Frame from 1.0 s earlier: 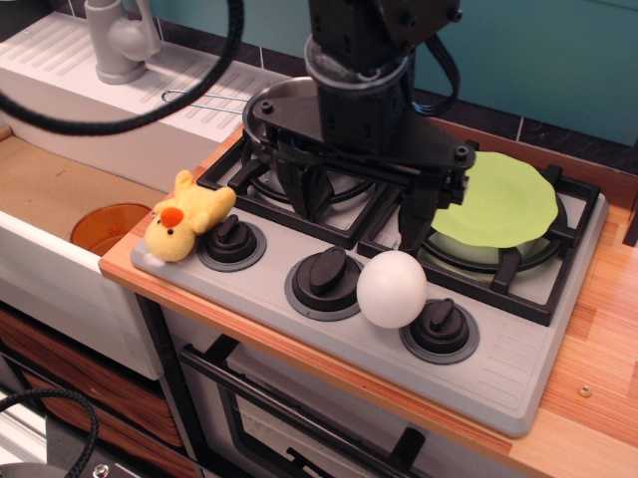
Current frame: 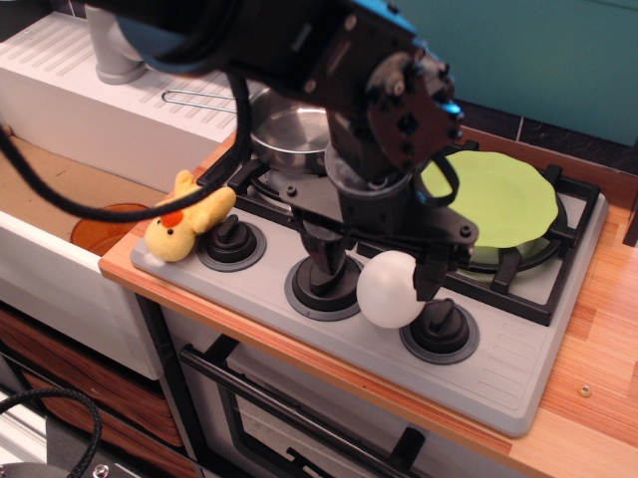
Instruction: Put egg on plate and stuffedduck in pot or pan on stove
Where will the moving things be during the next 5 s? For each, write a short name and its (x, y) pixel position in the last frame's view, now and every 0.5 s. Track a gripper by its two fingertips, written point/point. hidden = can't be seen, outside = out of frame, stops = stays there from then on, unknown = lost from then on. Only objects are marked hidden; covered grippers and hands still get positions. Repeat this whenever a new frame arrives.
white egg: (392, 289) (388, 288) (381, 286) (386, 266) (395, 216) (453, 173) (483, 145) (477, 151) (469, 162) (446, 177) (450, 164)
black robot gripper: (330, 276)/(425, 300) (329, 290)/(425, 312) (328, 302)/(425, 326) (341, 278)/(426, 300) (347, 222)/(437, 248) (405, 184)/(491, 206) (439, 161)/(519, 179) (435, 164)/(516, 184) (428, 170)/(518, 194) (351, 59)/(444, 84) (353, 58)/(444, 84)

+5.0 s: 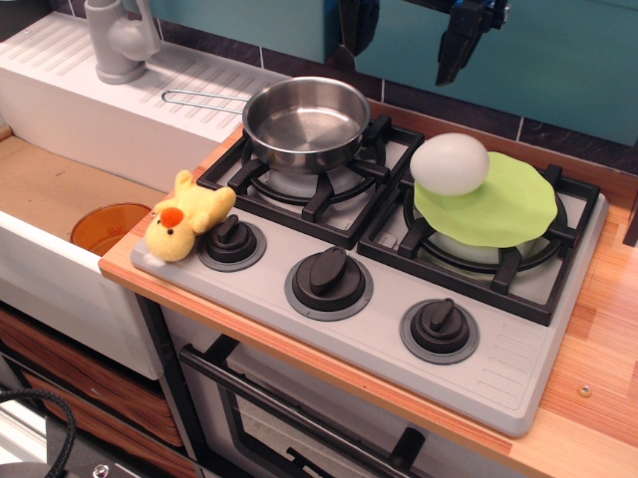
white egg: (450, 164) (472, 147) (464, 151) stops
yellow stuffed duck: (186, 217) (186, 217) (186, 217) (185, 217) (184, 217) (182, 198) (182, 192) (194, 86) (262, 29) (310, 66) (305, 109)
black robot gripper: (353, 58)/(444, 84) (219, 21)/(308, 63) (169, 88)/(255, 126) (164, 140)/(241, 173) (159, 192)/(226, 219) (166, 187)/(225, 213) (167, 187)/(218, 210) (179, 90)/(231, 114) (249, 35)/(292, 58) (287, 69)/(342, 87) (277, 79)/(352, 104)

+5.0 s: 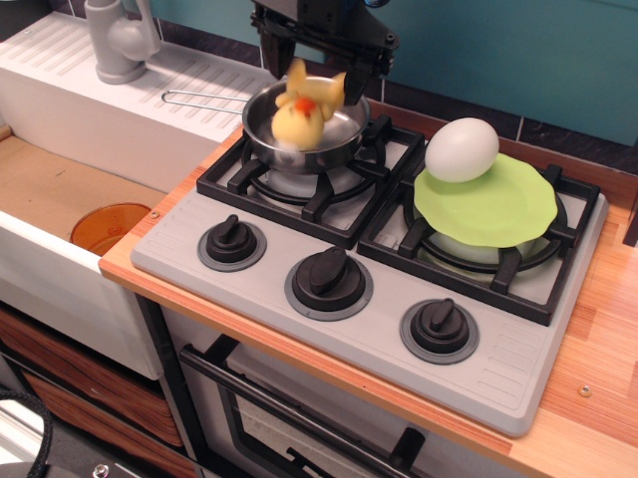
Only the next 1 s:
yellow stuffed duck: (305, 109) (306, 120) (306, 122)
black robot gripper: (277, 79)/(352, 104) (271, 70)/(353, 97) (300, 77)/(389, 108)

